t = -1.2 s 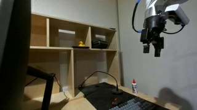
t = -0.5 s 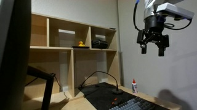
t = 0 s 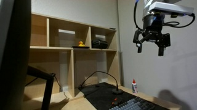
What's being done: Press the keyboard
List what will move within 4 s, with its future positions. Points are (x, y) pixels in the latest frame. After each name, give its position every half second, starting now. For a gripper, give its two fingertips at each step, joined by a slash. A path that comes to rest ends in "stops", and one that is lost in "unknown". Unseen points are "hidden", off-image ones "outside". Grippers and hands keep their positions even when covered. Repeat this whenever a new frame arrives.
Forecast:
black two-finger robot gripper: (139, 53)/(161, 56) (132, 72)/(152, 76) (131, 80)/(151, 85) (134, 93)/(155, 100) (136, 102)/(157, 106) (137, 108)/(158, 109) (137, 109)/(158, 109) (135, 109)/(154, 109) (135, 109)/(151, 109)

